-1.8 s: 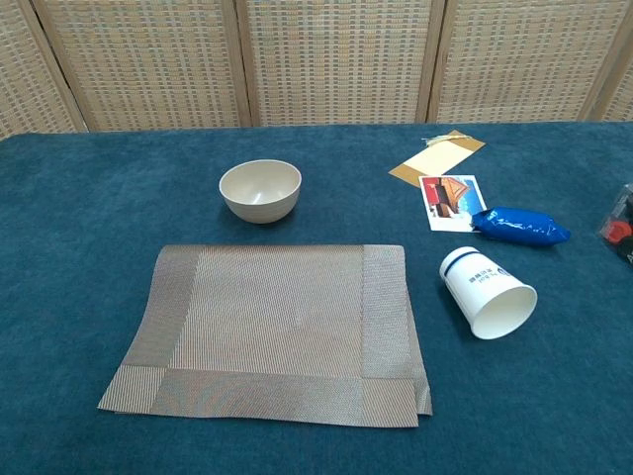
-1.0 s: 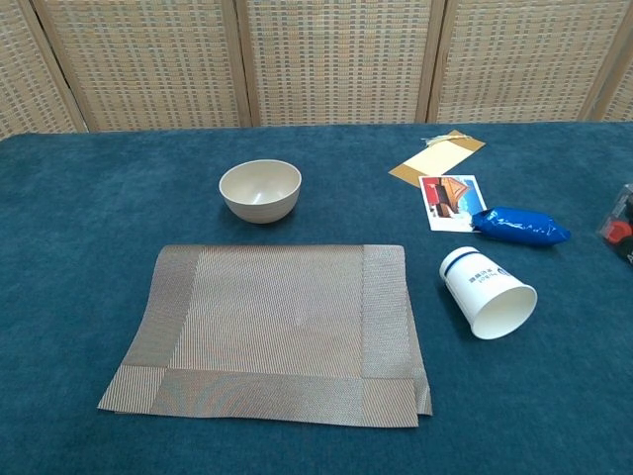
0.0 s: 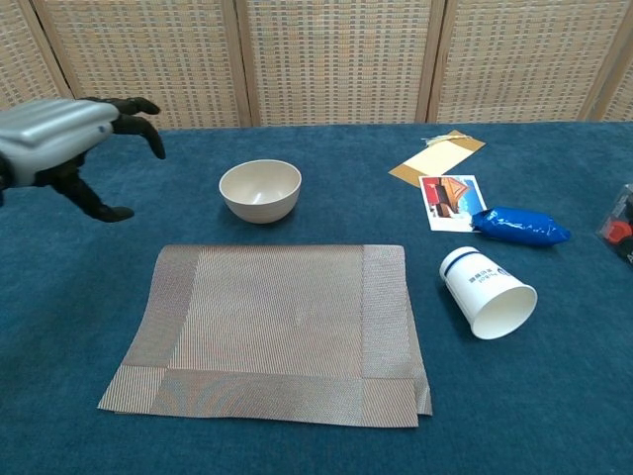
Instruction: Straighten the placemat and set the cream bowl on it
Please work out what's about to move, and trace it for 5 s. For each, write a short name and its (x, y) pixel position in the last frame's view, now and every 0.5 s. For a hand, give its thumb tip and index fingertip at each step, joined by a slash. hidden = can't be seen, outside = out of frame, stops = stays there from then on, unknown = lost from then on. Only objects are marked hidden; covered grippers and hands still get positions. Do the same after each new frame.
cream bowl: (260, 191) (260, 191) (260, 191) (271, 183) (236, 155) (114, 154) (39, 191) (21, 230) (10, 249) stops
left robot hand: (132, 213)/(162, 156) (219, 212)/(236, 176) (238, 225)/(250, 197) (245, 206)/(258, 181) (207, 176)/(220, 152) (80, 181)/(93, 154) (6, 217)/(15, 193) (0, 240)/(3, 220) outside (26, 295)/(76, 199) (79, 372)/(164, 257)

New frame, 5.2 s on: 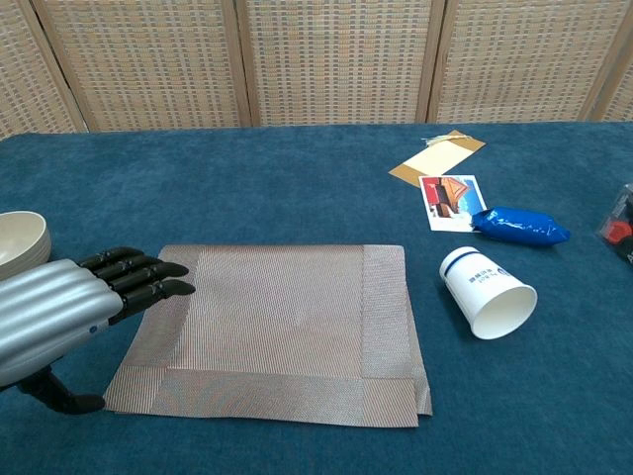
brown woven placemat: (277, 334) (277, 334) (279, 332) (287, 327) (287, 327) (289, 325) (290, 325) (291, 324) (292, 323) (292, 308) (290, 277)
left robot hand: (103, 403)/(193, 290) (96, 419)/(189, 303) (104, 405)/(190, 298) (136, 382)/(208, 301) (135, 384)/(170, 343) (133, 381)/(139, 365) (131, 382)/(148, 361) (134, 368)/(142, 361) (154, 307)/(158, 304) (186, 202)/(190, 196) (197, 127)/(201, 119)

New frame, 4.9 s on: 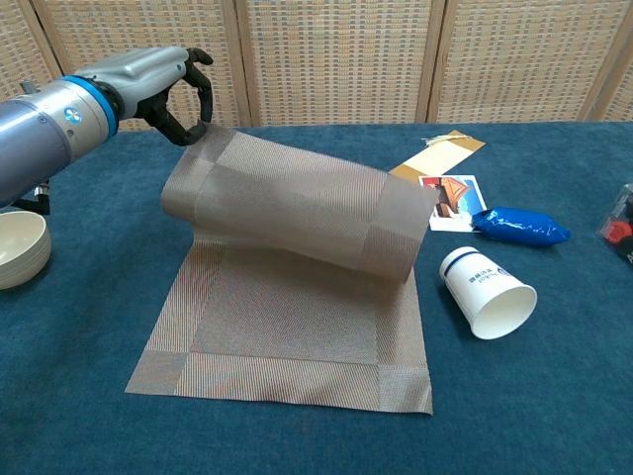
white paper cup: (488, 293) (488, 293) (488, 293) (488, 293) (488, 293) (488, 293) (488, 293) (488, 293) (488, 289) (489, 290) (501, 267)
left robot hand: (203, 129)/(206, 121) (175, 119)/(180, 110) (153, 142)/(169, 73) (51, 169)/(77, 65) outside outside outside outside outside outside outside
right robot hand: outside outside outside outside outside outside (559, 335)/(506, 231) (518, 332)/(476, 252) (506, 317)/(472, 249) (499, 294)/(476, 248) (527, 247)/(514, 215)

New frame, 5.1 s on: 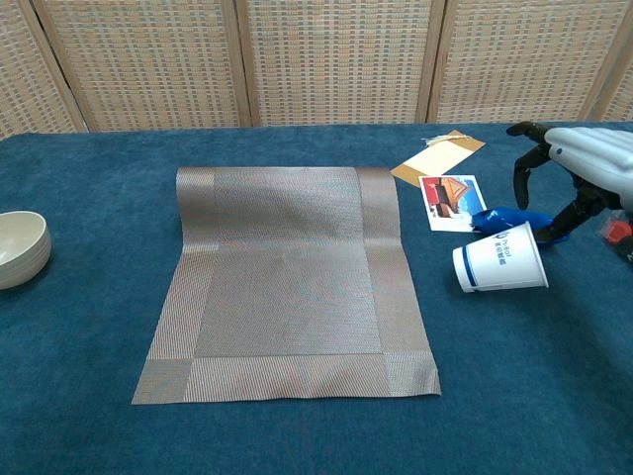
white paper cup: (503, 261) (504, 265) (500, 271) (504, 254) (573, 197) (610, 183) (597, 230) stops
right robot hand: (534, 237)/(523, 207) (538, 246)/(523, 224) (534, 255)/(518, 238) (541, 240)/(529, 222) (610, 183)/(600, 166) (631, 163)/(620, 126) (612, 217)/(588, 113) (514, 287)/(471, 180) (446, 359)/(401, 260) (434, 392)/(386, 287) (434, 399)/(386, 290)

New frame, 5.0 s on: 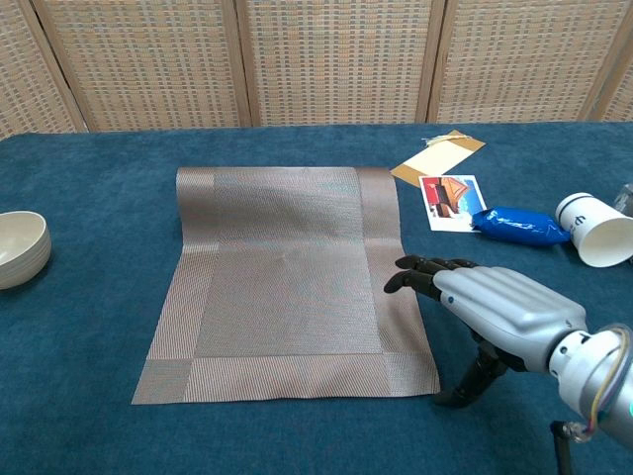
brown woven placemat: (288, 289) (287, 287) (284, 281) (283, 279) (283, 279) (283, 279) (285, 281) (293, 289) (329, 302) (397, 307) (462, 301)
right robot hand: (434, 399)/(386, 290) (424, 397)/(381, 293) (407, 371)/(374, 282) (405, 361)/(381, 300) (400, 359)/(395, 334) (399, 349)/(395, 335) (413, 344)/(407, 339) (438, 337)/(432, 334) (498, 320)/(490, 316) (581, 274)/(568, 268) (631, 220)/(622, 214)

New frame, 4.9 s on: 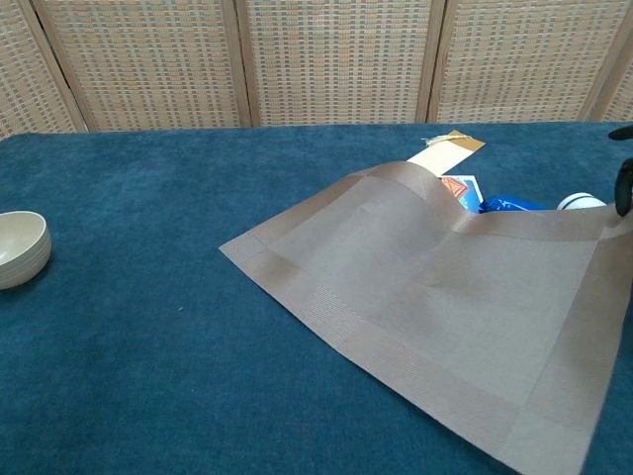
brown woven placemat: (457, 301) (483, 303) (485, 311) (485, 311) (485, 311) (485, 311) (485, 311) (485, 311) (485, 311) (486, 311) (478, 312)
left robot hand: outside outside outside outside (123, 218)/(166, 114) (213, 253)/(262, 167) (230, 267)/(281, 189) (238, 270)/(288, 198) (254, 258)/(296, 207) (264, 250)/(290, 228) (268, 238)/(279, 234)

